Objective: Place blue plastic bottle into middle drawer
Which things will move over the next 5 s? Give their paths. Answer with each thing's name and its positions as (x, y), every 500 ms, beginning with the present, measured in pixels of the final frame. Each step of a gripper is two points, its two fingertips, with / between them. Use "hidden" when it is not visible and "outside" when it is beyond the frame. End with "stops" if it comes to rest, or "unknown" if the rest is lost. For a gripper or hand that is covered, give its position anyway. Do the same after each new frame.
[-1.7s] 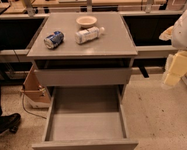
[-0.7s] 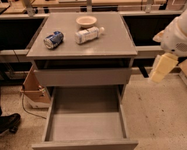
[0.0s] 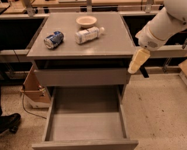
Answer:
clear plastic bottle with blue and white label: (89, 35) (89, 35) (89, 35) (89, 35) (89, 35) (89, 35) (89, 35) (89, 35) (86, 34) (83, 34) (85, 33)
robot gripper with yellow fingers: (131, 72)/(136, 36) (126, 68)/(133, 34) (122, 64)/(130, 33) (117, 59)/(126, 30) (109, 50)/(117, 21) (101, 43)/(108, 15) (94, 44)/(101, 18) (89, 46)/(96, 24) (86, 44)/(93, 28) (85, 42)/(90, 32) (89, 39)/(93, 30)

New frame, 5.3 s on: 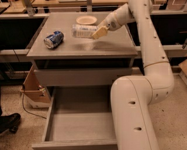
clear plastic bottle with blue and white label: (87, 32) (96, 33) (100, 33) (102, 33) (103, 32) (103, 33) (99, 50) (97, 58) (95, 66) (90, 87) (87, 91)
robot gripper with yellow fingers: (93, 37)/(96, 28) (103, 39)/(107, 29) (107, 39)/(111, 28) (109, 39)/(113, 27) (110, 39)/(115, 25) (111, 43)/(118, 26) (107, 60)/(113, 42) (105, 67)/(111, 49) (104, 75)/(109, 57) (97, 94)/(101, 77) (94, 98)/(98, 81)

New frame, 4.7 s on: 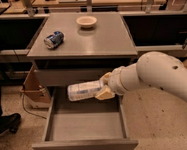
clear plastic bottle with blue and white label: (89, 90) (86, 91) (83, 96) (80, 103) (80, 106) (84, 109) (91, 115) (96, 121) (97, 123) (97, 123) (97, 121)
robot gripper with yellow fingers: (96, 97)/(100, 81) (93, 98)/(97, 82) (89, 103)/(93, 88) (84, 109)/(88, 96) (84, 112)/(88, 99) (88, 115)/(92, 102) (95, 121)/(98, 108) (99, 126)/(104, 114) (99, 129)/(104, 117) (99, 129)/(104, 117) (99, 127)/(104, 116)

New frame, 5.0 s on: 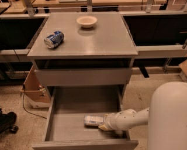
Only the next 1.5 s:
robot gripper with yellow fingers: (99, 127)/(104, 116) (97, 133)/(106, 111) (97, 134)/(107, 106) (99, 123)/(111, 96)

